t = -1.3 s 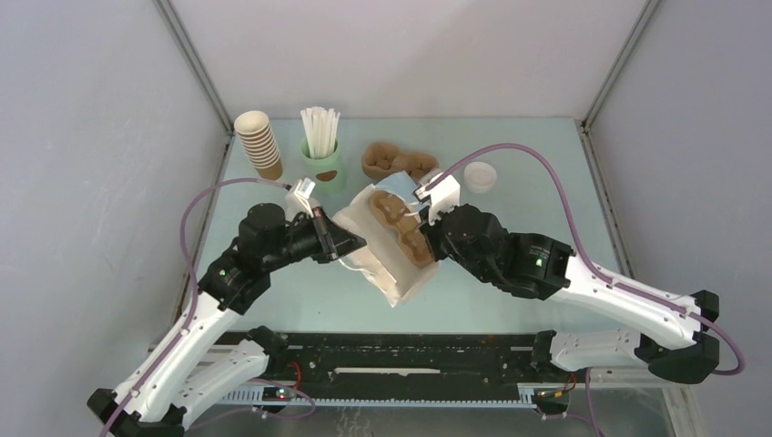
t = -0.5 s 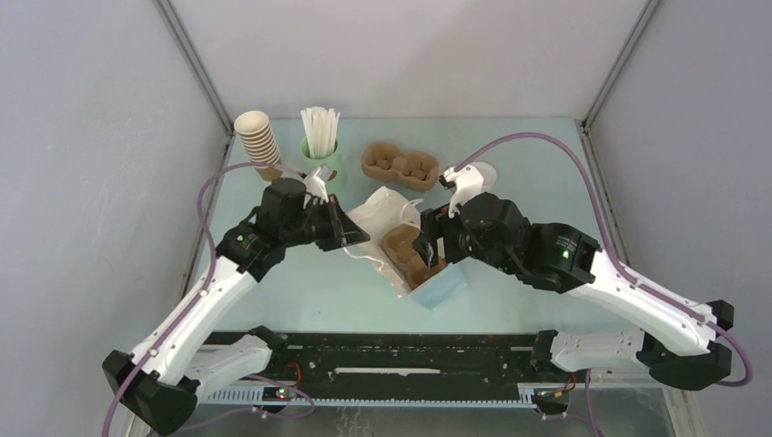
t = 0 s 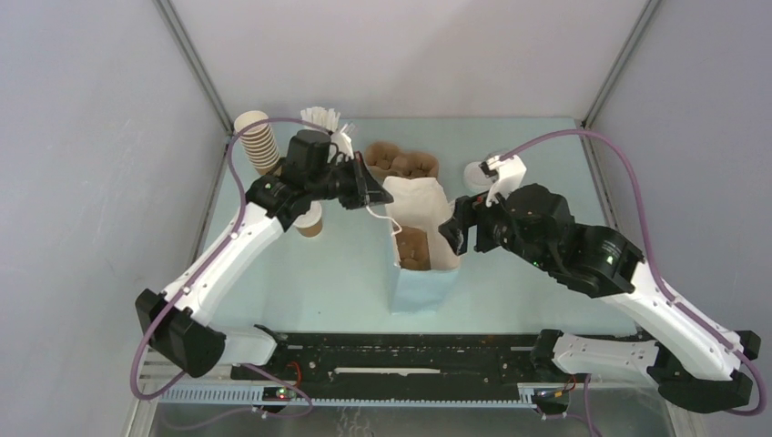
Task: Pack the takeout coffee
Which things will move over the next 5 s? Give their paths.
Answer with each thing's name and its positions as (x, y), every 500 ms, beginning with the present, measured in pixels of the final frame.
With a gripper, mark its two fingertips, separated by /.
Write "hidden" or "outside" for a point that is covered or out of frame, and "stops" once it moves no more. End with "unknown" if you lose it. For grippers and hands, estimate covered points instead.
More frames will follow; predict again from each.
light blue paper bag: (421, 245) (415, 242) (408, 240) (407, 237) (429, 233) (444, 240) (446, 267) (448, 285) (449, 283) (443, 280) (422, 252)
brown pulp cup carrier: (413, 260) (409, 257) (406, 255) (406, 253) (426, 249) (438, 246) hidden hidden hidden hidden (423, 227)
robot's left gripper: (392, 199)/(392, 199) (393, 196)/(397, 195) (353, 204)/(369, 205) (323, 210)/(349, 216) (322, 214)/(350, 218) (332, 215)/(356, 213) (344, 195)/(370, 196) (371, 240)/(394, 251) (383, 245)/(405, 258) (396, 239)/(398, 240) (371, 222)/(371, 222)
robot's right gripper: (442, 226)/(472, 214) (445, 217)/(477, 213) (397, 209)/(425, 209) (401, 192)/(426, 195) (411, 195)/(411, 195) (444, 195)/(444, 195) (422, 253)/(422, 253) (425, 260)/(425, 260) (428, 256)/(428, 256) (428, 256)/(428, 256) (453, 277)/(480, 267)

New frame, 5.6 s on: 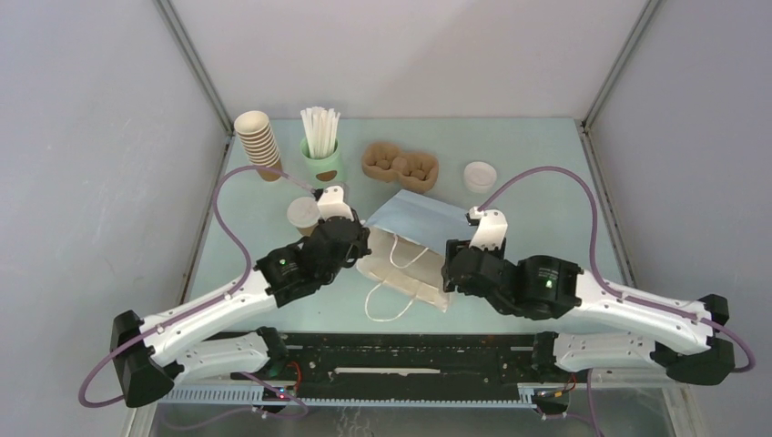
robot's left gripper: (367, 229)/(367, 229) (367, 230)/(367, 230) (323, 240)/(353, 237) (282, 228)/(318, 222) (286, 203)/(320, 201) (283, 203)/(316, 201) (289, 208)/(320, 206) stops
robot's right gripper: (445, 270)/(472, 267) (462, 263)/(465, 263) (468, 251)/(468, 251) stops

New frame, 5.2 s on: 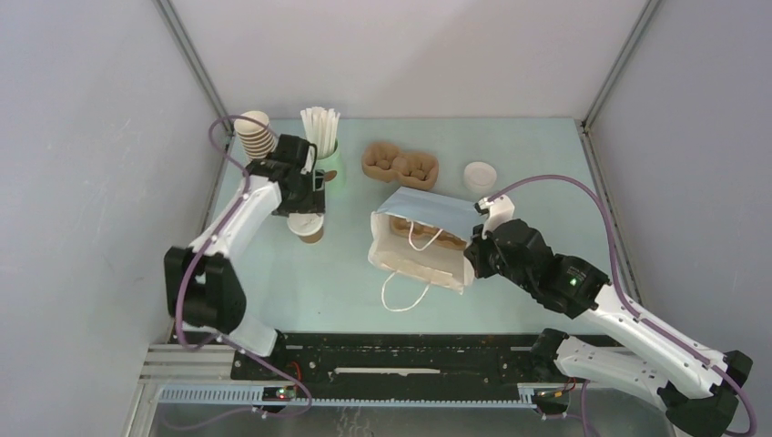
light blue paper bag: (425, 239) (422, 238) (421, 238) (425, 241) (426, 242) (422, 240) (420, 241) (416, 248) (415, 249) (407, 250) (408, 250)
brown pulp cup carrier: (428, 227) (426, 226) (425, 226) (430, 229) (431, 231) (426, 232) (423, 231) (419, 238) (419, 239) (406, 238) (406, 236)
lidded brown coffee cup: (308, 225) (333, 234) (353, 241) hidden hidden hidden hidden hidden hidden hidden hidden
robot's left gripper: (291, 214)/(319, 213) (293, 217)/(323, 225) (340, 231)/(364, 253) (383, 236)/(401, 266) (410, 248)/(419, 282) (416, 235)/(421, 266) (411, 231)/(417, 262) (389, 229)/(400, 261) (396, 241)/(403, 272) (397, 238)/(404, 268) (390, 239)/(398, 268)
robot's right gripper: (466, 251)/(466, 251) (459, 247)/(459, 247) (473, 238)/(473, 238) (479, 241)/(479, 241) (476, 239)/(476, 239) (468, 241)/(468, 241) (464, 241)/(464, 241) (459, 244)/(459, 244) (458, 243)/(458, 243) (449, 253)/(449, 253) (451, 257)/(451, 257)

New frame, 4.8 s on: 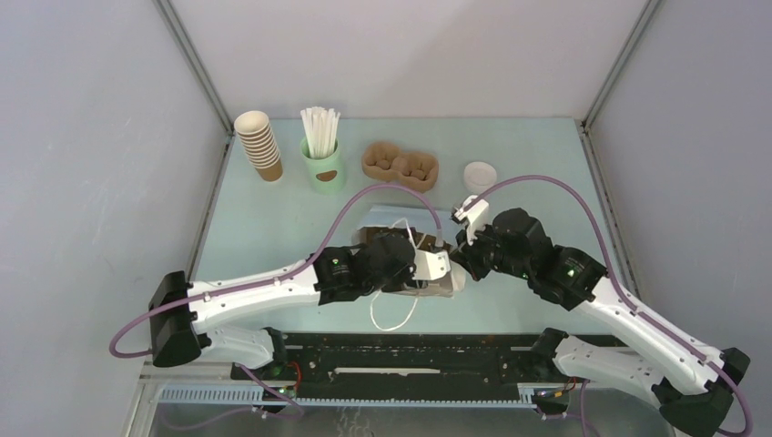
robot's left gripper: (395, 238)/(403, 267) (385, 236)/(395, 264) (391, 234)/(404, 261) (390, 234)/(403, 261) (388, 231)/(401, 257) (394, 231)/(407, 257) (396, 229)/(406, 255) (388, 230)/(397, 256) (383, 228)/(394, 255) stops

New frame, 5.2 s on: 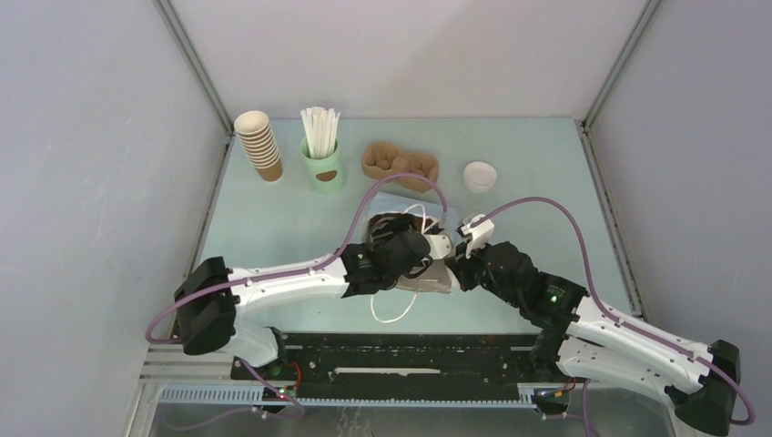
robot's left gripper: (386, 223)/(398, 248) (391, 219)/(403, 244) (389, 220)/(402, 246) (379, 225)/(395, 256) (376, 229)/(397, 259) (384, 239)/(405, 269) (382, 238)/(403, 269) (348, 216)/(378, 238) (337, 255)/(366, 262) (350, 259)/(368, 262) (355, 265)/(366, 266)
robot's right gripper: (445, 262)/(445, 262) (446, 260)/(446, 260) (446, 260)/(446, 260) (442, 261)/(442, 261) (440, 264)/(440, 264) (445, 257)/(445, 257) (451, 254)/(451, 254) (453, 252)/(453, 252) (458, 253)/(458, 253) stops

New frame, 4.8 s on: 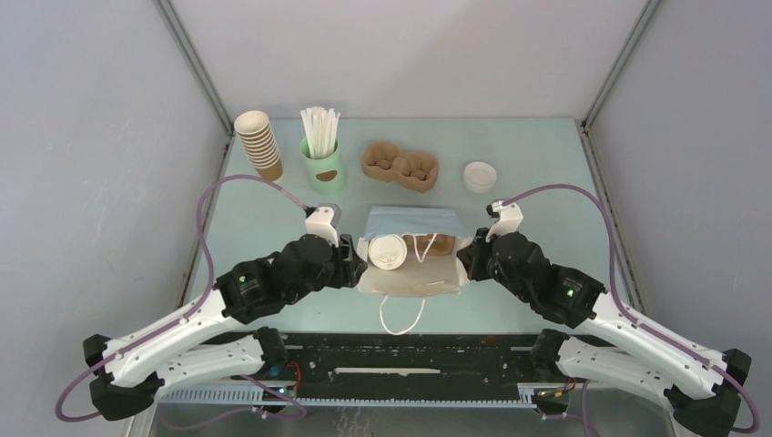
light blue paper bag: (414, 251) (414, 251) (409, 250) (402, 237) (394, 212) (388, 211) stops
lidded brown coffee cup: (387, 251) (387, 252) (384, 248) (380, 240) (375, 227) hidden hidden hidden hidden hidden hidden
robot's left gripper: (349, 261)/(366, 264) (359, 268)/(360, 268) (359, 256)/(359, 256) (354, 248)/(354, 248) (354, 240)/(366, 231) (326, 230)/(357, 213) (270, 156)/(311, 149) (310, 101)/(337, 99) (323, 102)/(338, 101) (328, 111)/(336, 111) (330, 109)/(333, 109)
robot's right gripper: (460, 252)/(460, 252) (460, 254)/(460, 254) (454, 251)/(473, 248) (486, 227)/(516, 219) (490, 238)/(521, 230) (483, 241)/(514, 233) (478, 241)/(510, 232) stops

